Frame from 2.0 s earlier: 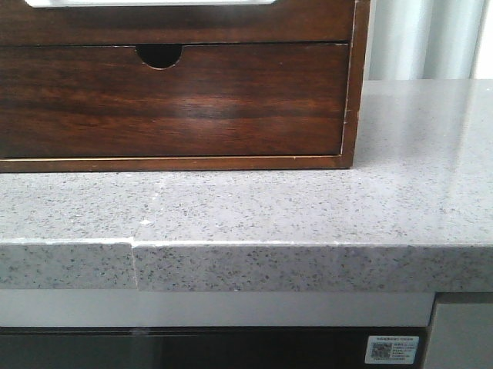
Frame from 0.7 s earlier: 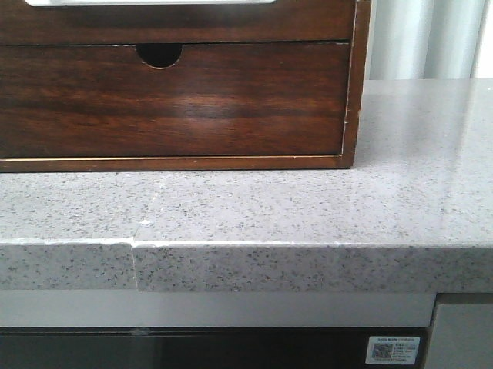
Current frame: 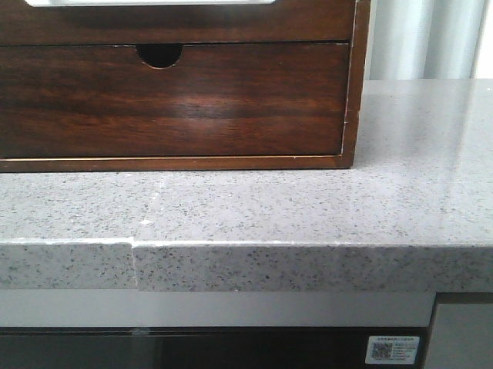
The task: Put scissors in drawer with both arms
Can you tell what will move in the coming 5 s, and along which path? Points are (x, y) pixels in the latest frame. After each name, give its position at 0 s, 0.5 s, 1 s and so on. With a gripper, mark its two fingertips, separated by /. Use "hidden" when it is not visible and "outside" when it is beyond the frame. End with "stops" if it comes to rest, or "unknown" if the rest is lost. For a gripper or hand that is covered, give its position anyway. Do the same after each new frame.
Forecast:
wooden drawer with white handle: (162, 17) (162, 17) (162, 17) (162, 17) (162, 17) (162, 17) (162, 17) (162, 17) (164, 15) (182, 25) (197, 33)
left gripper: outside outside outside outside outside outside (62, 23)/(53, 0) (89, 12)/(80, 0) (89, 5)/(83, 0) outside outside

